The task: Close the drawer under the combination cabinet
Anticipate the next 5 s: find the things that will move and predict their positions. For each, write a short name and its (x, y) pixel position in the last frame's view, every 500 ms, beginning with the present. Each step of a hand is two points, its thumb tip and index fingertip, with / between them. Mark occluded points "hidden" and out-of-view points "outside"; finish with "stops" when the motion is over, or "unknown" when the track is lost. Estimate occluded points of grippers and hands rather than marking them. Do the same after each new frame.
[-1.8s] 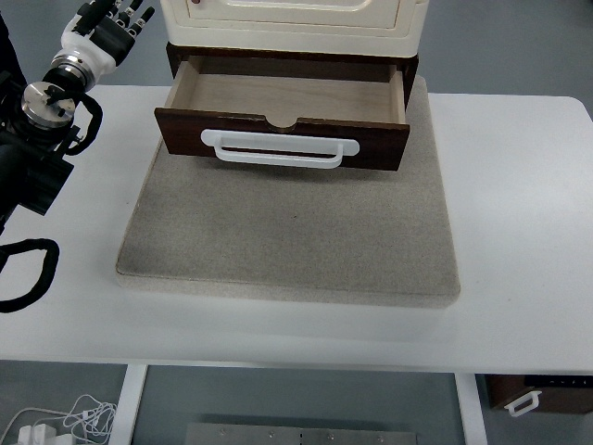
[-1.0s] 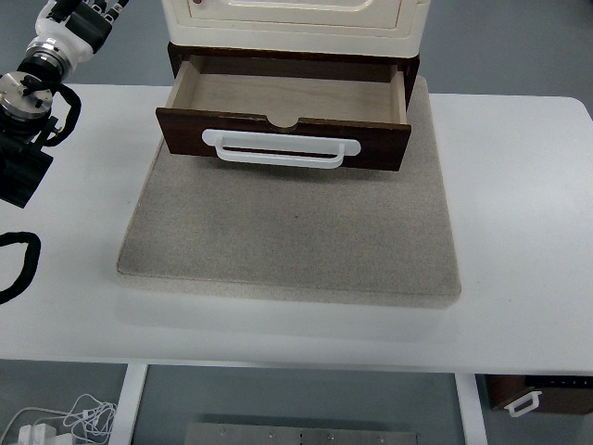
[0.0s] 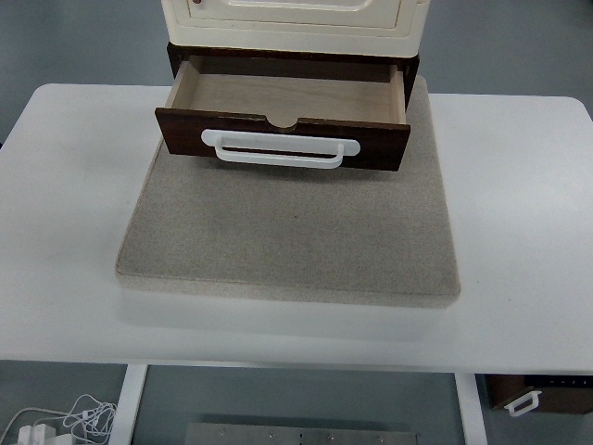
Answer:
black and white robot hand: outside outside outside outside (381, 176)/(459, 67) (341, 236)/(418, 154) (285, 286)/(356, 229) (254, 277)/(317, 227) (244, 256)/(300, 208) (238, 241)/(291, 193) (238, 231)/(288, 183)

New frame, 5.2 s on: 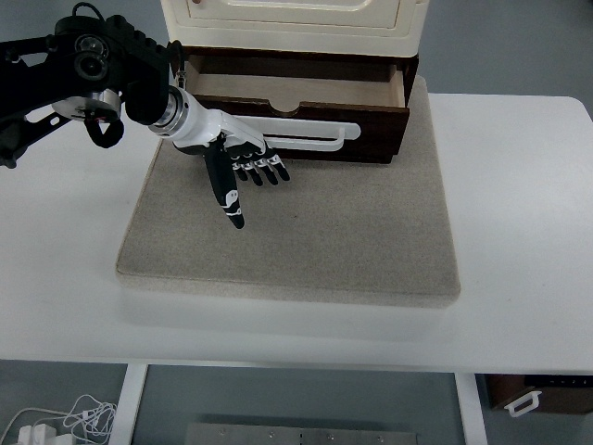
dark wooden drawer with white handle: (288, 101) (289, 93) (290, 88) (291, 83) (292, 79) stops
black and white robot hand: (240, 227)/(288, 180) (251, 210)/(294, 162) (252, 201)/(290, 152) (254, 190)/(287, 142) (253, 178)/(284, 131) (254, 170)/(283, 121) (275, 178)/(314, 126) (335, 126)/(390, 53) outside outside outside

